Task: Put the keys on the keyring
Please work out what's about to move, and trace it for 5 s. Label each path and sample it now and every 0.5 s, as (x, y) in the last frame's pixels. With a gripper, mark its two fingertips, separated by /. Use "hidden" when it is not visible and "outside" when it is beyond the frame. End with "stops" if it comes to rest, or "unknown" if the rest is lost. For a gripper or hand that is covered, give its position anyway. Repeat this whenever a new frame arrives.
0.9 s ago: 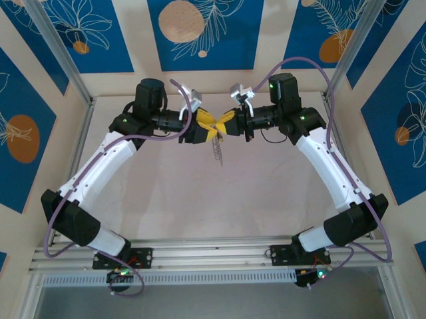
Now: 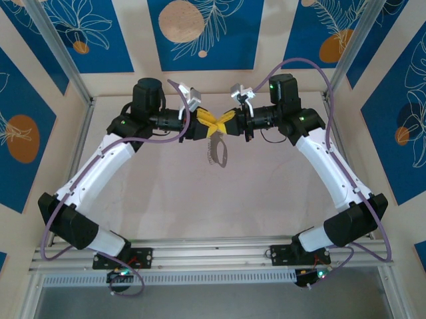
key with yellow tag: (218, 131) (219, 130) (219, 129) (218, 127) (218, 127) (218, 124) (219, 124) (220, 124) (224, 124) stops
robot's right gripper: (216, 125)/(216, 124) (218, 123)/(218, 122) (218, 123)/(218, 122) (218, 123)/(219, 120) (236, 116)/(240, 108) (230, 137)/(236, 128) (222, 138)/(228, 128) (219, 132)/(224, 124) (223, 131)/(223, 130) (228, 128)/(228, 128) (224, 125)/(225, 124)

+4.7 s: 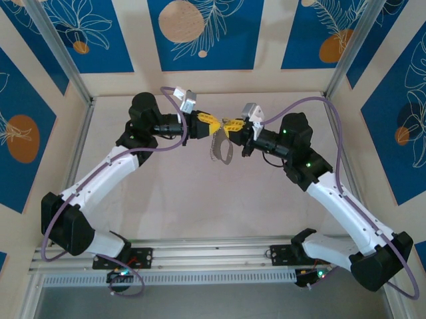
metal keyring holder plate: (222, 145) (223, 143) (223, 143) (221, 143) (221, 138) (221, 134) (216, 124) (219, 131) (219, 144) (217, 150) (217, 151)
key with yellow tag: (226, 122) (226, 122) (226, 122) (224, 120) (226, 117) (227, 115) (225, 112) (227, 140) (225, 166) (221, 173) (220, 173)
robot's left gripper: (219, 125)/(219, 125) (219, 124)/(219, 124) (219, 124)/(219, 124) (219, 124)/(219, 124) (212, 117)/(215, 131) (186, 117)/(199, 136) (173, 125)/(189, 139) (174, 128)/(190, 141) (175, 131)/(191, 143) (171, 134)/(189, 143) (150, 125)/(174, 132)
robot's right gripper: (225, 126)/(225, 125) (226, 125)/(227, 125) (227, 127)/(228, 127) (224, 125)/(224, 124) (227, 121)/(227, 120) (228, 121)/(229, 120) (222, 115)/(223, 114) (225, 134)/(226, 134) (225, 161)/(225, 161) (216, 162)/(235, 157) (255, 127)/(277, 128)

